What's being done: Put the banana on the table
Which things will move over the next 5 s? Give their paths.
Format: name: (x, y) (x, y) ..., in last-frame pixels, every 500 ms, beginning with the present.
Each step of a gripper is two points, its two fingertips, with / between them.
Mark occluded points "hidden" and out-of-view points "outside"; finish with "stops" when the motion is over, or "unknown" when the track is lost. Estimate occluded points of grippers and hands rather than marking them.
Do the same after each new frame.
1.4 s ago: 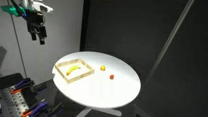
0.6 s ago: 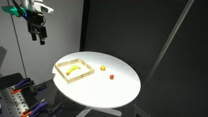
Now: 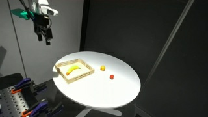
gripper: (48, 45)/(41, 41) (56, 46)/(50, 42) (65, 49)/(58, 45) (69, 52)/(63, 48) (72, 56)/(66, 52) (75, 59)/(69, 55) (75, 61)/(68, 58) (75, 61)/(69, 58) (74, 62)/(67, 59) (74, 64)/(68, 61) (75, 65)/(68, 62)

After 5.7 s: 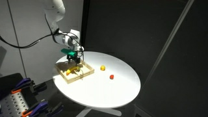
yellow banana: (73, 69) (73, 69) (73, 69) (73, 69) (73, 69) (74, 69) (74, 68) (75, 65) (76, 63) (76, 61) (78, 60)
gripper: (76, 66)/(70, 64) (76, 68)/(70, 66) (76, 69)/(70, 66) (76, 70)/(70, 67) (75, 70)/(71, 69) (75, 70)/(72, 69) (75, 68)/(72, 67) (76, 65)/(74, 64) (77, 63)/(75, 62) (78, 61)/(75, 60) (79, 61)/(77, 59)

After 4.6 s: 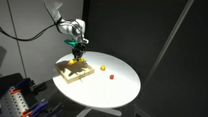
yellow banana: (76, 60) (78, 60) (82, 61) (86, 64) (88, 69) (90, 73) (91, 76) (91, 79) (91, 82) (90, 84) (90, 85)
gripper: (78, 61)/(75, 60) (80, 61)/(77, 59) (84, 61)/(81, 60) (88, 65)/(86, 63) (90, 70)/(88, 68) (91, 74)/(89, 72) (93, 76)/(91, 74) (93, 79)/(91, 77) (92, 82)/(90, 80) (92, 83)/(90, 81) (93, 84)/(89, 80)

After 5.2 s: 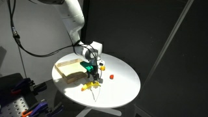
gripper: (94, 83)/(89, 78) (92, 79)/(87, 74) (88, 71)/(82, 67) (84, 65)/(77, 61) (82, 61)/(76, 57) (82, 56)/(75, 53) (81, 53)/(74, 50) (79, 52)/(72, 49) (75, 51)/(69, 48) (73, 50)/(65, 46) (72, 48)/(64, 45)

